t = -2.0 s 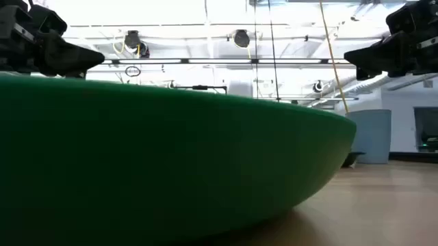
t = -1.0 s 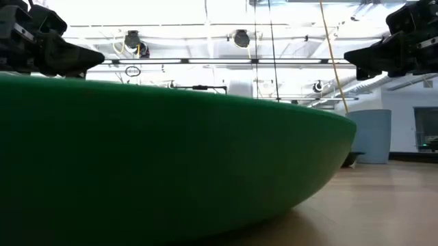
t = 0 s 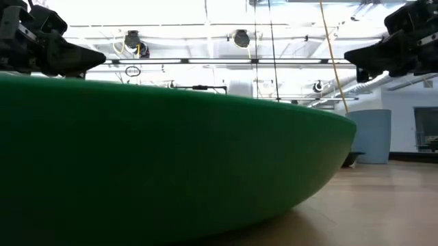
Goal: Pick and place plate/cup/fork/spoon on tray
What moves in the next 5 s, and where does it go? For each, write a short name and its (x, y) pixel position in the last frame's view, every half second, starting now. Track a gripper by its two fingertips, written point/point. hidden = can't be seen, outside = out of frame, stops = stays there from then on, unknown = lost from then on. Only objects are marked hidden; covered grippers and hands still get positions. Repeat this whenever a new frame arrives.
light blue cup: (368, 137) (368, 137) (368, 137) (368, 137) (368, 137) (368, 137) (368, 137) (368, 137) (368, 137) (374, 137) (352, 111)
robot's right gripper: (348, 65)/(348, 65) (352, 18)/(352, 18) outside outside (349, 38)/(348, 42) (386, 81)/(376, 84) (377, 102)/(367, 101) (375, 113)/(367, 111) (374, 113)/(371, 112) (379, 112)/(379, 112) (370, 89)/(370, 89)

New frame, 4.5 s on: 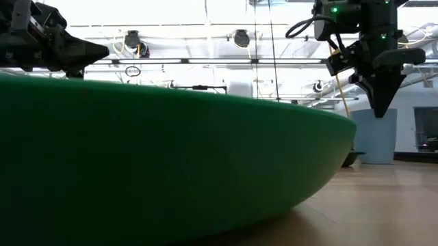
light blue cup: (374, 137) (352, 111) (329, 85) (309, 66) (300, 77) (292, 87) (287, 99) (287, 111) hidden hidden hidden
robot's right gripper: (379, 112)/(379, 112) (370, 89)/(370, 89) (349, 55)/(349, 55) (309, 45)/(309, 45) (294, 51)/(294, 51) (295, 75)/(295, 75) (288, 83)/(288, 83) (291, 101)/(291, 101) (291, 113)/(291, 113) (292, 120)/(292, 120) (291, 120)/(291, 120)

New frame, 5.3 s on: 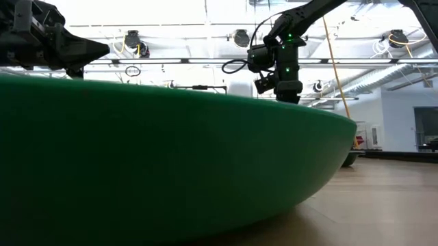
green plate: (140, 159) (140, 159) (140, 159) (140, 159) (140, 159) (140, 159) (140, 159) (140, 159) (140, 159) (142, 159) (150, 140)
robot's left gripper: (110, 50)/(109, 49) (110, 50)/(109, 49) (110, 50)/(109, 48) (112, 36)/(112, 35) (133, 15)/(132, 14) (125, 3)/outside outside outside outside outside outside
robot's right gripper: (291, 121)/(291, 120) (290, 121)/(290, 120) (288, 111)/(287, 111) (284, 66)/(286, 68) (286, 25)/(286, 31) (298, 53)/(295, 58) (301, 61)/(294, 67) stops

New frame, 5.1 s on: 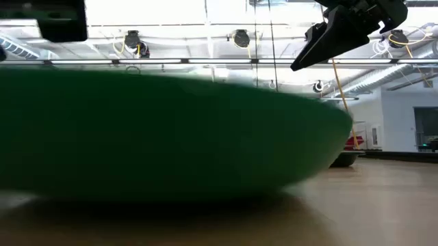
green plate: (152, 135) (219, 38) (240, 38) (245, 69) (237, 98) (241, 120) (245, 143) (247, 146) stops
robot's left gripper: outside (61, 17)/(60, 17) (134, 36)/(133, 36) (185, 70)/(184, 70) (197, 95)/(197, 95) (205, 110)/(204, 110) (210, 143)/(210, 143) (215, 148)/(214, 148) (217, 143)/(212, 148) (216, 111)/(210, 117) (215, 71)/(214, 70)
robot's right gripper: (303, 64)/(295, 67) (310, 66)/(301, 69) (324, 46)/(318, 52) (332, 46)/(327, 51) (331, 45)/(327, 49) (331, 45)/(327, 49) (327, 42)/(324, 47) stops

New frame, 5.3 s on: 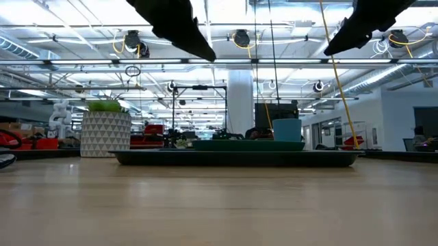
red-handled fork: hidden hidden hidden hidden hidden hidden hidden (435, 160) (361, 135) (304, 115) (282, 105)
robot's left gripper: (215, 59)/(213, 57) (207, 60)/(204, 58) (210, 63)/(208, 62) (212, 62)/(210, 60) (216, 57)/(215, 55) (216, 57)/(215, 55) (216, 57)/(215, 55) (233, 38)/(235, 32) (265, 38)/(271, 28) (251, 59)/(265, 54) (241, 77)/(252, 79)
robot's right gripper: (332, 44)/(327, 50) (375, 38)/(359, 52) outside outside outside outside outside outside (360, 129)/(357, 129) (306, 115)/(305, 115) (286, 106)/(285, 106)

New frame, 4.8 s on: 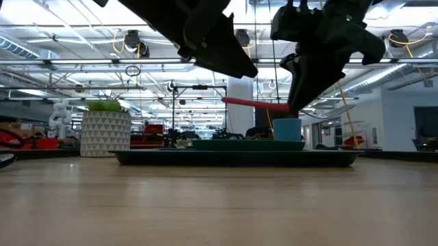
red-handled fork: (288, 108) (272, 99) (262, 94) (262, 94) (262, 94) (237, 89) (212, 84) (175, 77) (160, 92) (165, 115) (172, 136)
robot's left gripper: (242, 73)/(254, 73) (236, 86)/(246, 91) (238, 93)/(245, 100) (240, 94)/(244, 97) (241, 94)/(243, 95) (234, 99)/(236, 101) (198, 83)/(200, 84) (163, 77)/(166, 77) (145, 90)/(149, 91) (156, 117)/(161, 118) (174, 138)/(179, 138)
robot's right gripper: (294, 110)/(293, 110) (276, 100)/(275, 100) (272, 97)/(271, 97) (272, 97)/(271, 97) (271, 96)/(270, 96) (270, 59)/(264, 63) (294, 46)/(288, 51) (310, 79)/(301, 80) (305, 71)/(297, 72) (304, 68)/(296, 70) (303, 68)/(293, 65)

